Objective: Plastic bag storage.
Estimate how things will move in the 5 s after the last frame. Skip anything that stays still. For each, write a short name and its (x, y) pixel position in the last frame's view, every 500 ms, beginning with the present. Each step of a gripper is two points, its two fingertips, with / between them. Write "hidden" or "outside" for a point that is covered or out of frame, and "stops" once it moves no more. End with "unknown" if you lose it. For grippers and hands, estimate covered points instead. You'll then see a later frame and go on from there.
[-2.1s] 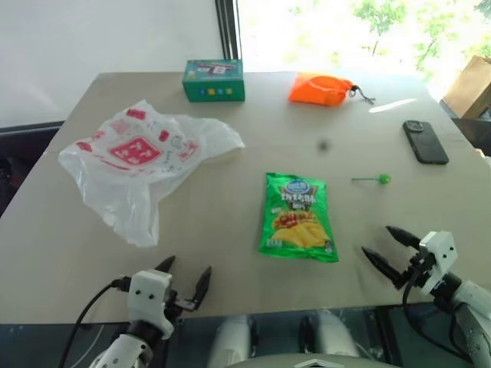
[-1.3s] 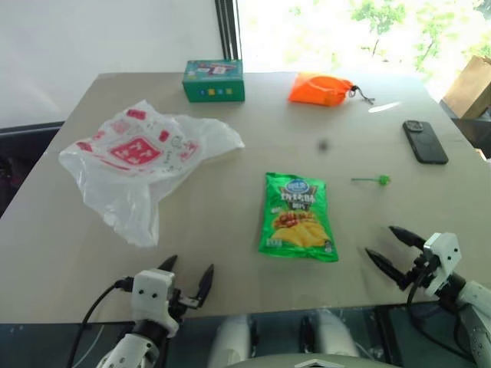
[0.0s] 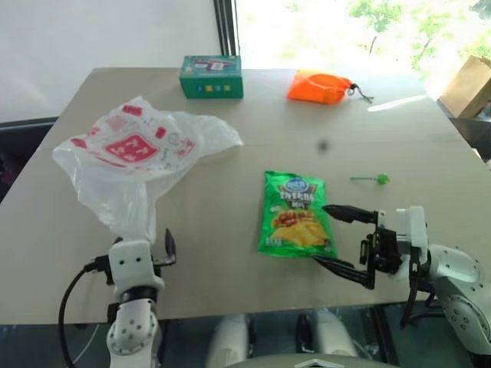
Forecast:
white plastic bag with red print: (136, 159) (137, 157) (134, 156) (136, 153) (137, 150) (138, 150) (139, 150) (136, 152) (139, 155) (154, 156) (173, 161)
green bag of chips: (297, 218) (297, 218) (290, 216) (277, 202) (274, 187) (277, 191) (281, 195) (278, 194) (269, 188) (264, 183) (258, 180)
left gripper: (120, 236)/(167, 228) (137, 222)/(143, 221) (139, 215)/(144, 214) (146, 211)/(152, 210) (155, 207)/(161, 206) (156, 209)/(161, 208) (157, 211)/(162, 210) (159, 214)/(164, 212) (173, 208)/(178, 207) (202, 192)/(208, 192) (234, 189)/(239, 191)
right gripper: (312, 256)/(322, 208) (311, 251)/(324, 206) (309, 218)/(321, 208) (295, 215)/(299, 213) (295, 205)/(300, 201) (298, 209)/(308, 202) (302, 214)/(317, 204) (290, 209)/(300, 206) (275, 196)/(279, 196) (276, 193)/(280, 192) (271, 192)/(274, 190)

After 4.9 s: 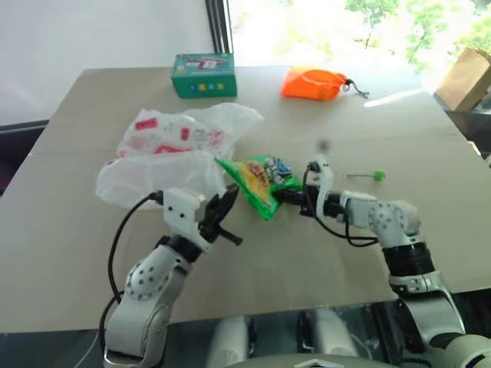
white plastic bag with red print: (175, 157) (165, 176) (162, 177) (145, 209) (163, 199) (201, 174) (239, 149) (238, 149) (235, 148) (224, 150) (204, 155)
green bag of chips: (262, 182) (244, 175) (249, 170) (215, 166) (229, 168) (270, 179) (311, 190) (306, 191) (302, 190) (270, 188) (265, 151)
left gripper: (232, 185)/(237, 186) (243, 206)/(247, 208) (235, 191)/(240, 193) (252, 220)/(257, 222) (254, 223)/(259, 226) (251, 218)/(256, 220) (248, 212)/(252, 214) (241, 210)/(246, 212) (236, 207)/(241, 209) (241, 212)/(246, 215) (253, 214)/(257, 216)
right gripper: (274, 195)/(277, 192) (259, 182)/(262, 180) (266, 175)/(269, 173) (230, 173)/(234, 171) (245, 173)/(248, 170) (288, 182)/(292, 180) (331, 192)/(335, 189) (320, 196)/(324, 194) (311, 193)/(315, 192) (279, 182)/(283, 181) (278, 135)/(281, 133)

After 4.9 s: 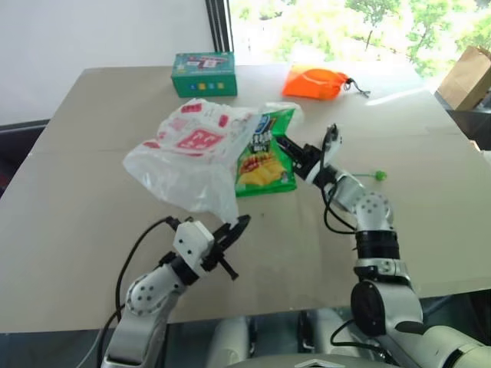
white plastic bag with red print: (204, 155) (203, 158) (171, 194) (154, 211) (139, 229) (120, 229) (139, 198) (180, 150) (243, 121) (283, 128) (290, 130)
green bag of chips: (264, 153) (269, 143) (226, 171) (215, 183) (212, 187) (211, 190) (260, 156) (346, 98) (417, 77) (415, 115) (360, 149)
green lollipop: (369, 176) (369, 176) (364, 172) hidden (364, 172) (364, 172) (369, 174) (379, 177) (373, 175) hidden hidden
left gripper: (245, 215)/(250, 217) (281, 211)/(285, 214) (278, 217)/(282, 220) (266, 224)/(271, 227) (255, 254)/(259, 257) (228, 239)/(232, 242) (245, 200)/(249, 203) (285, 143)/(290, 146) (310, 144)/(314, 147) (268, 155)/(273, 157) (252, 155)/(257, 157)
right gripper: (276, 138)/(280, 136) (283, 123)/(287, 121) (238, 159)/(244, 156) (266, 158)/(280, 148) (221, 156)/(236, 130) (215, 164)/(236, 149) (267, 146)/(276, 142) (356, 98)/(361, 94) (430, 80)/(434, 78) (433, 123)/(439, 120) (379, 151)/(384, 149)

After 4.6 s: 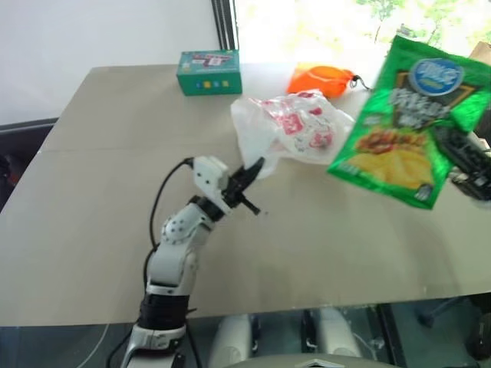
white plastic bag with red print: (292, 129) (290, 131) (289, 133) (280, 127) (272, 115) (270, 128) (273, 130) (272, 130) (268, 130) (265, 127) (264, 127)
green bag of chips: (414, 123) (347, 156) (280, 189) (271, 160) (287, 111) (274, 125) (274, 127) (274, 128) (270, 128) (268, 125) (268, 124)
green lollipop: hidden hidden (379, 176) (376, 174) (372, 173) hidden (377, 174) (349, 171) (310, 167) hidden hidden
left gripper: (260, 157)/(265, 159) (250, 154)/(255, 156) (241, 151)/(245, 152) (247, 162)/(252, 164) (260, 175)/(265, 177) (253, 168)/(258, 169) (252, 165)/(257, 167) (252, 166)/(257, 168) (252, 168)/(257, 170) stops
right gripper: (434, 131)/(440, 128) (365, 156)/(370, 154) (296, 181)/(301, 180) (284, 155)/(289, 153) (292, 111)/(298, 108) (320, 168)/(332, 157) (364, 175)/(378, 161) (346, 177)/(358, 165) (309, 171)/(319, 160) (303, 164)/(320, 146) (318, 157)/(340, 136)

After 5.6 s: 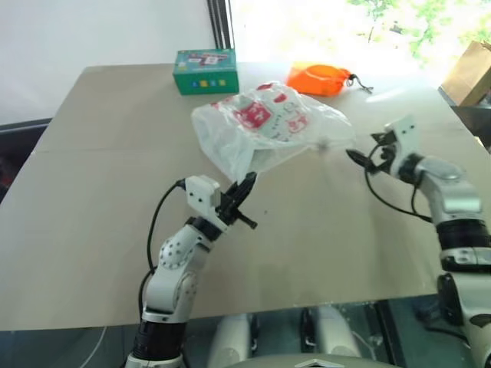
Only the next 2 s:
white plastic bag with red print: (265, 127) (270, 127) (292, 48) (283, 94) (280, 133)
green bag of chips: (269, 124) (272, 124) (301, 81) (286, 110) (282, 130)
left gripper: (252, 172)/(256, 173) (245, 173)/(250, 175) (138, 0)/(143, 0) (158, 77)/(164, 78) (189, 153)/(194, 156)
right gripper: (346, 150)/(371, 135) (349, 141)/(354, 138) (426, 0)/(430, 0) (384, 79)/(388, 78) (357, 159)/(361, 156)

